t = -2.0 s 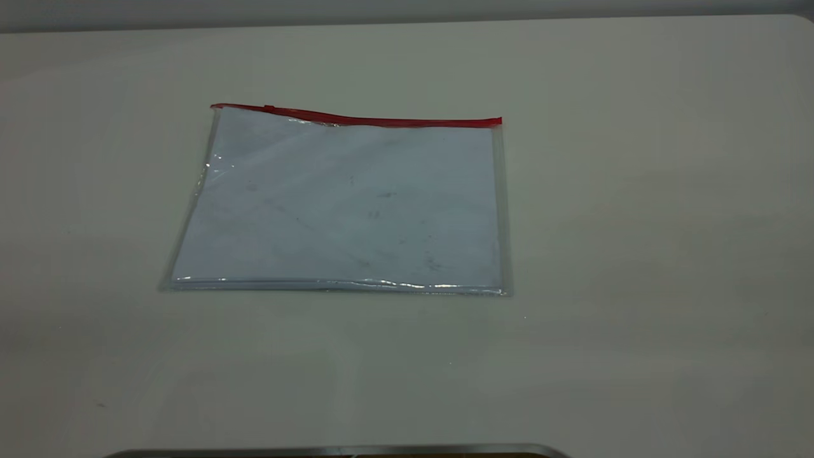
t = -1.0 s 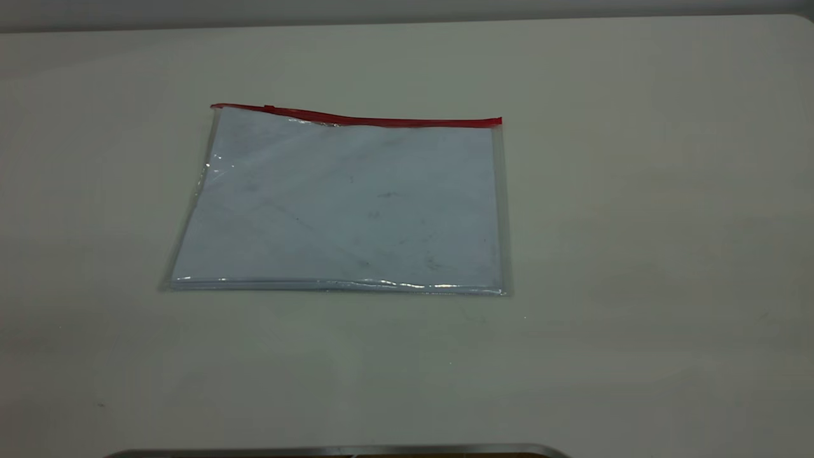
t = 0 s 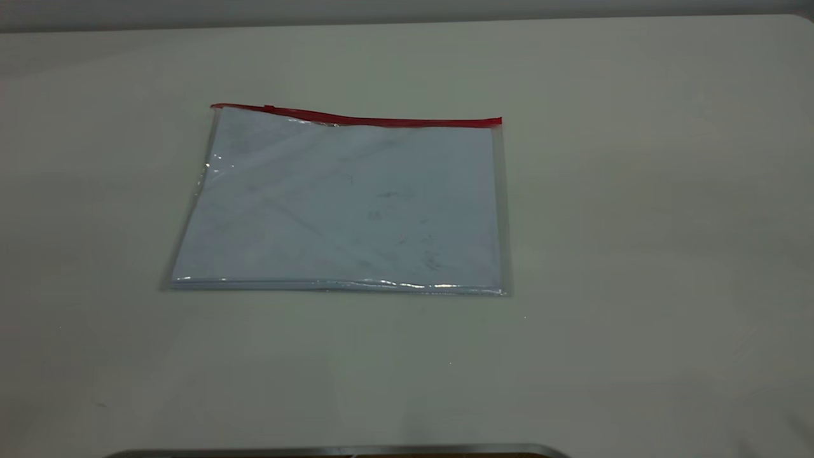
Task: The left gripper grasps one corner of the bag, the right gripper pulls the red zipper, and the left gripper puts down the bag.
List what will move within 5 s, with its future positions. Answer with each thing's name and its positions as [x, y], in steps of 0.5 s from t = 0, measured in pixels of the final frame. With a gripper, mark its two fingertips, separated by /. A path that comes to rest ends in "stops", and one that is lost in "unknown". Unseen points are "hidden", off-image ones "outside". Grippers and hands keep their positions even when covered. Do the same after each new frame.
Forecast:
clear document bag with red zipper: [346, 202] [346, 202] [346, 202] [346, 202] [346, 201] [346, 200] [353, 196] [315, 182] [331, 197] [341, 204] [340, 204]
robot's left gripper: outside outside outside/[34, 58] [134, 83]/[171, 79] [206, 126]/[233, 117] [235, 132]/[259, 122] [269, 121]/[271, 121] [241, 78]/[241, 79] [292, 78]/[291, 81] [299, 76]/[299, 79] [299, 76]/[299, 79]
robot's right gripper: outside outside [559, 44]/[603, 29] [509, 31]/[551, 23] [507, 31]/[549, 24] [506, 31]/[548, 24] [466, 5]/outside outside [332, 16]/[353, 22] [321, 65]/[343, 69] [312, 68]/[333, 71]

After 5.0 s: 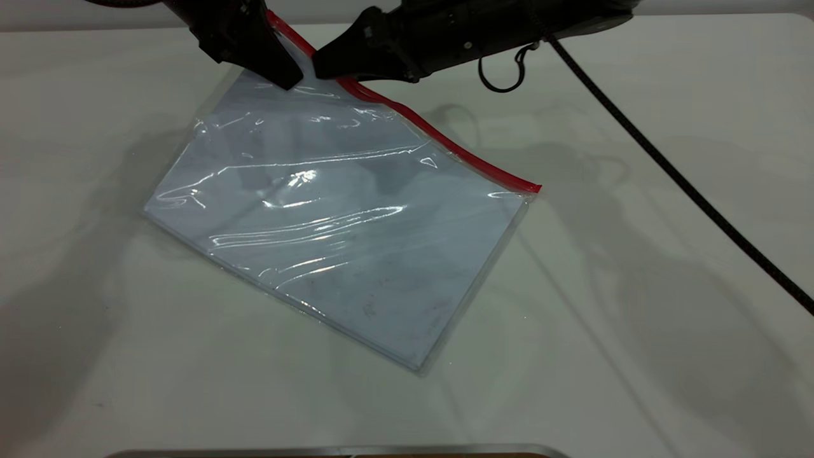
clear document bag with red zipper: [341, 204] [336, 205] [342, 187] [347, 168] [338, 147] [329, 126] [327, 102] [367, 183] [403, 229] stops
robot's left gripper: [299, 76]/[299, 79] [296, 80]/[296, 82] [304, 74]/[305, 76] [329, 18]/[330, 20] outside outside outside [328, 53]/[331, 53] [339, 51]/[356, 34] outside outside
robot's right gripper: [314, 65]/[335, 70] [314, 73]/[322, 74] [335, 70]/[336, 70] [379, 48]/[380, 48] [436, 104]/[437, 104] [525, 179]/[527, 178] [522, 172]/[530, 167] outside outside outside outside

